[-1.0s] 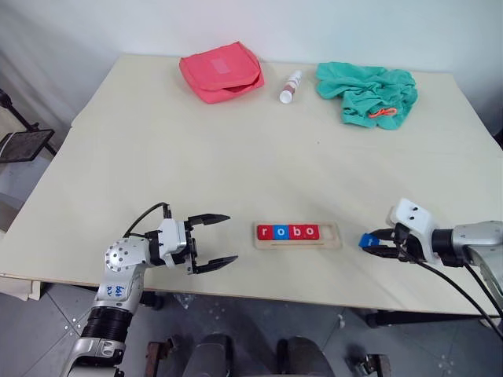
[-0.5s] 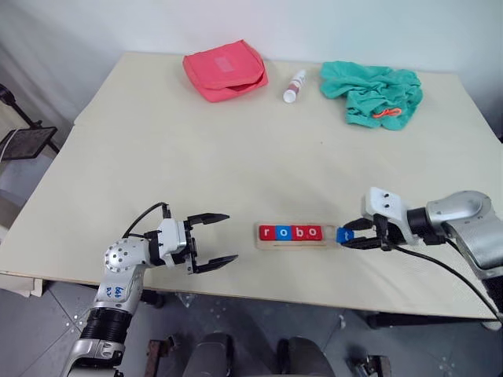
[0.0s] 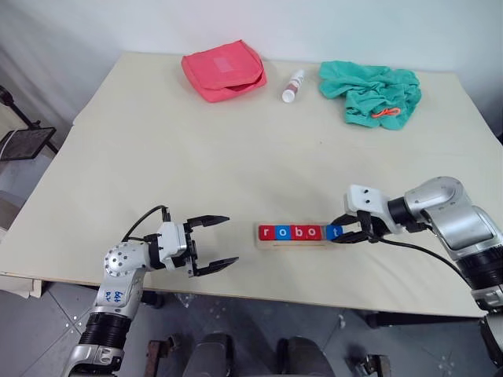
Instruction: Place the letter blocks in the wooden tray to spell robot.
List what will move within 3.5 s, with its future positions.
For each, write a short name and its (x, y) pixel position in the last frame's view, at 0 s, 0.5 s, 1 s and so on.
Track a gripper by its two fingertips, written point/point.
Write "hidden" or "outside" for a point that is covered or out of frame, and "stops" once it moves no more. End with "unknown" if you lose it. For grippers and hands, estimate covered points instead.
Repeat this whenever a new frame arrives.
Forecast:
left gripper: (229, 218)/(239, 258) (229, 217)/(239, 256) (229, 216)/(239, 255) (231, 217)/(240, 255) (232, 216)/(241, 254) (231, 213)/(241, 252) (222, 210)/(233, 247) (211, 200)/(222, 234)
right gripper: (331, 224)/(331, 240) (326, 221)/(327, 239) (325, 220)/(329, 242) (332, 216)/(334, 239) (338, 226)/(338, 233) (335, 228)/(335, 230) (360, 233)/(360, 245) (386, 219)/(383, 254)

